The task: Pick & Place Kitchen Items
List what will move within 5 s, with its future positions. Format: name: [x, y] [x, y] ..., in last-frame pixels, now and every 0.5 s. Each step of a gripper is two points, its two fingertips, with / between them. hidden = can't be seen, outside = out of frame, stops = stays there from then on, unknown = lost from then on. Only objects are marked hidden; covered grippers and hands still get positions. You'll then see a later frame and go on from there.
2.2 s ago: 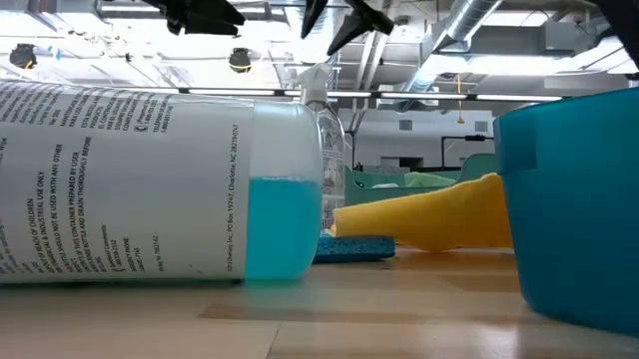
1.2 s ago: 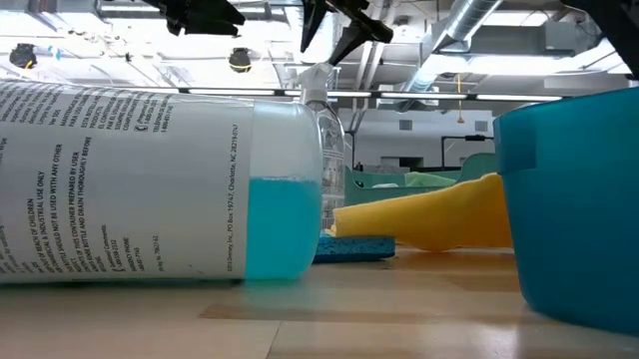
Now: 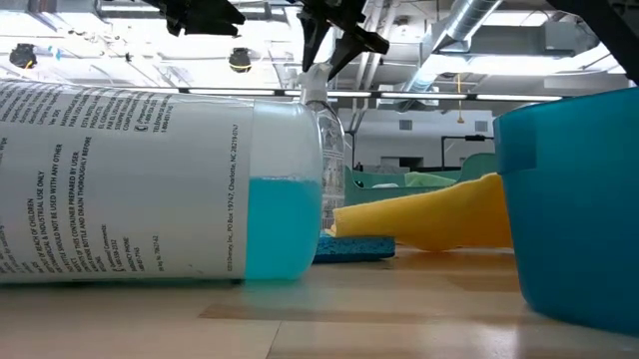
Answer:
clear spray bottle: [316, 162] [317, 161] [323, 149] [334, 106] [367, 53] [481, 15] hidden hidden hidden hidden hidden
robot's left gripper: [237, 31]/[244, 21] [237, 31]/[244, 21] [237, 31]/[244, 21] [237, 32]/[244, 22] [235, 37]/[242, 28] [235, 37]/[242, 26] [238, 25]/[247, 2] outside outside outside outside
robot's right gripper: [309, 76]/[327, 85] [312, 83]/[320, 88] [320, 69]/[328, 74] [340, 20]/[347, 26] outside outside outside outside outside outside outside

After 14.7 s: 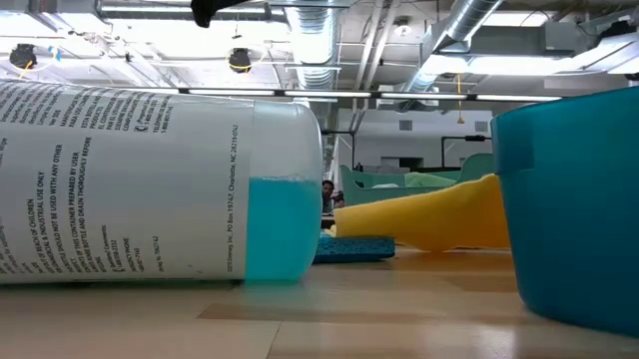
yellow cloth: [439, 216] [439, 216] [439, 216] [439, 216] [439, 216] [439, 216] [439, 216] [439, 216] [439, 217] [436, 224] [426, 235]
blue sponge: [345, 248] [345, 248] [345, 248] [345, 248] [345, 248] [345, 248] [345, 248] [345, 248] [345, 248] [343, 248] [333, 245]
robot's left gripper: outside [254, 5]/outside [304, 13]/outside [330, 73]/[335, 51] [277, 165]/[273, 139] [278, 194]/[279, 164] [330, 164]/[336, 131] [363, 163]/[365, 140] [395, 220]/[396, 211] [399, 234]/[398, 230] [384, 248]/[385, 249]

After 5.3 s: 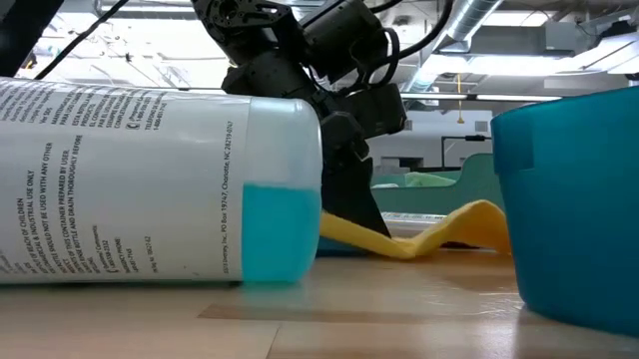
yellow cloth: [421, 236] [412, 177] [391, 86] [415, 11] [402, 0] [383, 0] hidden hidden hidden hidden hidden
robot's left gripper: [379, 250]/[379, 250] [381, 155]/[381, 155] [356, 70]/[356, 70] outside outside outside outside outside outside outside outside

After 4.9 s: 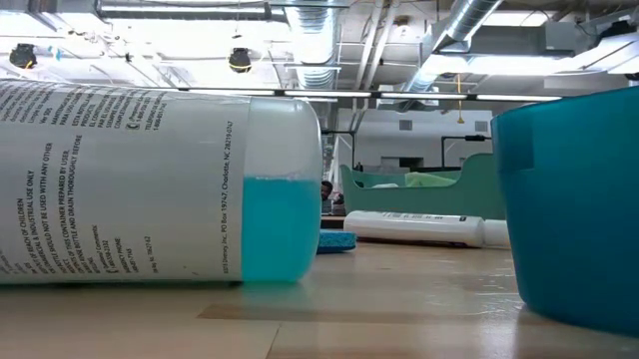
yellow cloth: hidden hidden hidden hidden hidden [436, 108] [446, 159] [446, 182] [443, 183] [441, 176] [439, 175]
robot's right gripper: outside outside outside [341, 8]/[341, 8] [387, 71]/[387, 71] [434, 98]/[434, 98] [442, 155]/[442, 155] [437, 187]/[437, 187] [435, 183]/[437, 184] [427, 179]/[439, 185] [417, 137]/[432, 147]

